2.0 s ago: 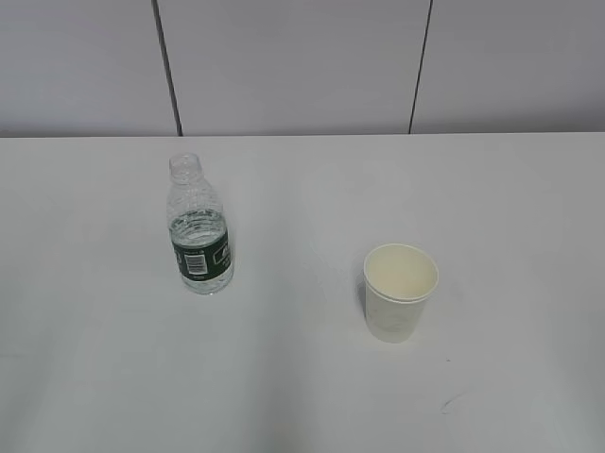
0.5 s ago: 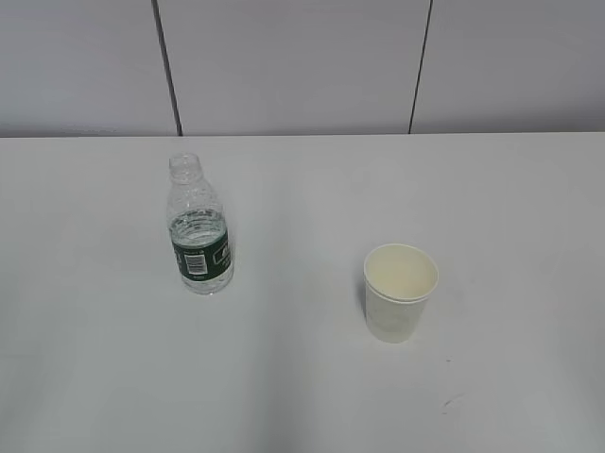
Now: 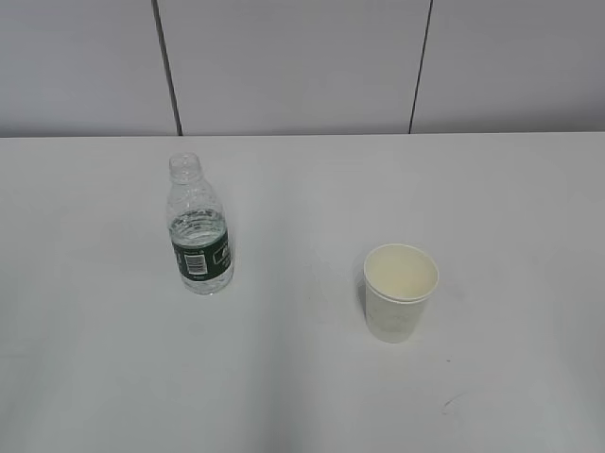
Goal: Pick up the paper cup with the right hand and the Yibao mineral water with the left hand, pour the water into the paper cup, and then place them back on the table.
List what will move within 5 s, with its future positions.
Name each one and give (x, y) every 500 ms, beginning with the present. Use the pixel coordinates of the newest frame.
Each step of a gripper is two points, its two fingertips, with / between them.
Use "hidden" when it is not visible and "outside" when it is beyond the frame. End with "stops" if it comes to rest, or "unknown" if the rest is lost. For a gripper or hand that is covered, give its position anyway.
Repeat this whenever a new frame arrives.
robot's left gripper: outside outside outside outside outside outside outside outside outside outside/(7, 165) (67, 220)/(105, 236)
robot's right gripper: outside outside outside outside outside outside outside outside outside (545, 201)/(603, 179) (490, 269)/(538, 241)

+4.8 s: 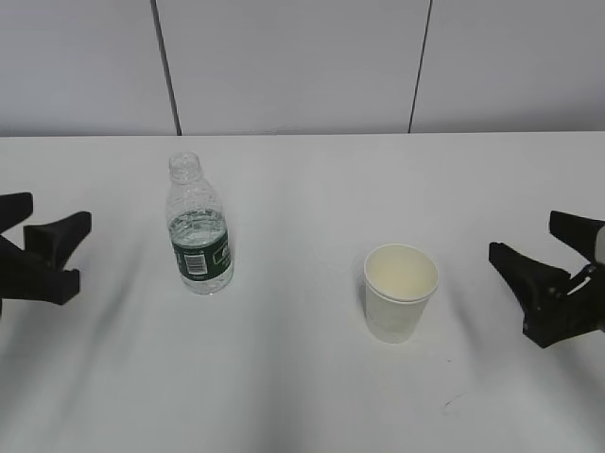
white paper cup: (399, 292) (399, 292) (399, 292) (399, 292) (397, 291) (396, 287) (395, 279) (394, 271) (393, 262) (390, 250) (389, 250)
robot's left gripper: (35, 202)/(76, 215) (93, 244)/(127, 260) (118, 278)/(149, 296) (119, 280)/(150, 298) (119, 280)/(150, 298) (119, 280)/(149, 298) (119, 280)/(149, 298) (119, 280)/(150, 298) (124, 268)/(154, 285) (159, 235)/(195, 261) (184, 226)/(220, 250)
robot's right gripper: (499, 247)/(550, 221) (472, 305)/(514, 274) (438, 335)/(472, 301) (396, 350)/(424, 305) (378, 327)/(403, 286) (360, 320)/(381, 282) (362, 316)/(382, 282) (363, 313)/(383, 281) (359, 279)/(378, 249) (358, 272)/(376, 242) (358, 272)/(376, 242)

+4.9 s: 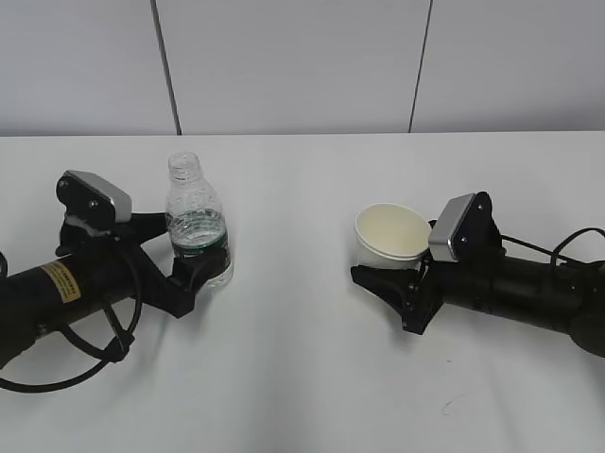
clear water bottle with green label: (199, 227) (199, 227) (198, 227) (195, 225) (191, 217) (189, 207) (187, 198) (190, 190) (194, 189) (200, 196) (203, 200)
white paper cup: (390, 250) (379, 253) (372, 253) (372, 253) (365, 258) (349, 269) (332, 279) (296, 280) (275, 282) (267, 283) (265, 284)
robot's left gripper: (181, 226)/(217, 250) (188, 234)/(223, 256) (191, 244)/(224, 265) (191, 238)/(224, 258) (195, 240)/(220, 255) (195, 236)/(218, 254) (184, 206)/(208, 227) (182, 180)/(204, 208) (184, 176)/(202, 208) (186, 175)/(199, 208) (189, 168)/(198, 200)
robot's right gripper: (358, 272)/(376, 242) (352, 273)/(370, 243) (339, 275)/(357, 243) (339, 275)/(357, 243) (338, 275)/(356, 244) (323, 277)/(335, 243) (300, 311)/(308, 272) (271, 320)/(280, 280) (247, 317)/(255, 279) (244, 321)/(246, 280) (251, 321)/(252, 281)

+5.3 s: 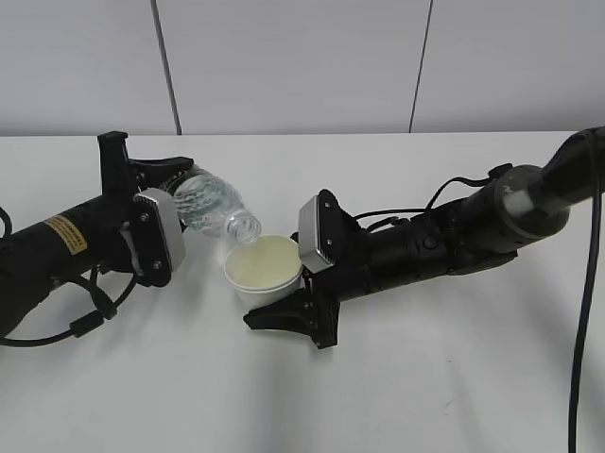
white paper cup: (266, 284) (267, 288) (266, 293) (267, 297) (267, 300) (266, 301) (263, 292) (262, 288) (261, 290) stops
robot's left gripper: (190, 167)/(198, 199) (191, 167)/(194, 197) (190, 166)/(192, 194) (190, 164)/(191, 192) (190, 164)/(190, 191) (190, 164)/(190, 191) (192, 149)/(193, 176) stops
robot's right gripper: (251, 316)/(253, 277) (251, 323)/(253, 284) (251, 333)/(251, 293) (253, 337)/(252, 297) (255, 341)/(255, 302) (253, 339)/(253, 300) (250, 337)/(251, 298) (247, 322)/(250, 285) (249, 325)/(250, 288) (250, 329)/(250, 292) (247, 332)/(246, 294)

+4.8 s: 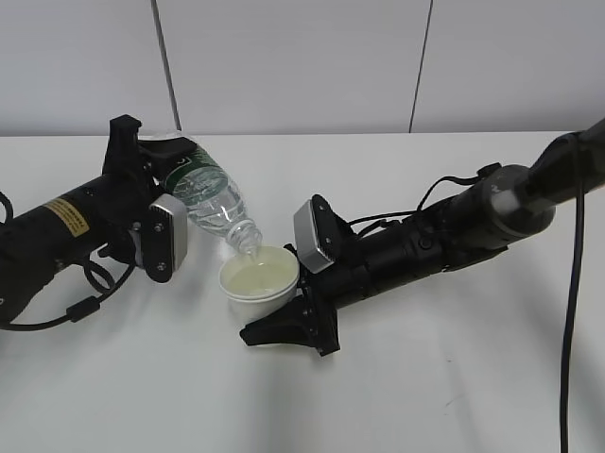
clear water bottle with green label: (203, 191) (203, 191) (203, 191) (204, 184) (183, 175) (194, 199) (206, 222) (211, 233) (209, 235) (208, 239) (206, 243)
white paper cup: (261, 293) (261, 293) (262, 294) (259, 286) (264, 281) (288, 259) (316, 238) (337, 226) (338, 227) stops
robot's left gripper: (192, 149)/(193, 175) (192, 149)/(192, 175) (192, 149)/(192, 175) (193, 153)/(205, 182) (182, 188)/(203, 207) (203, 228)/(222, 243) (215, 248)/(233, 264) (218, 253)/(235, 270) (215, 254)/(235, 273) (209, 253)/(235, 278) (206, 260)/(233, 285)
robot's right gripper: (247, 331)/(246, 293) (247, 332)/(246, 294) (247, 333)/(246, 294) (244, 323)/(245, 286) (248, 316)/(251, 280) (264, 294)/(271, 263) (312, 253)/(326, 231) (318, 249)/(332, 226) (318, 249)/(332, 226) (318, 249)/(332, 226) (317, 258)/(332, 229)

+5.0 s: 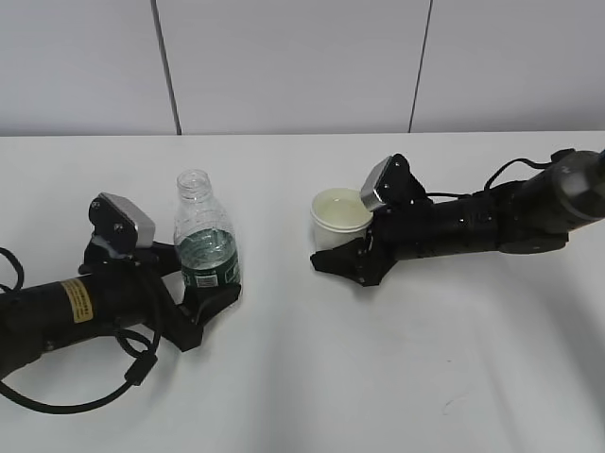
robot's left gripper: (206, 260)/(232, 285) (198, 269)/(226, 295) (160, 264)/(191, 287) (124, 248)/(161, 266) (74, 209)/(118, 222) outside/(47, 232) outside outside outside stops
robot's right gripper: (317, 261)/(332, 230) (335, 270)/(351, 239) (363, 269)/(378, 241) (418, 234)/(439, 210) (442, 188)/(472, 171) (443, 185)/(475, 178) (443, 185)/(475, 178) (443, 185)/(475, 178) (443, 184)/(476, 178) stops

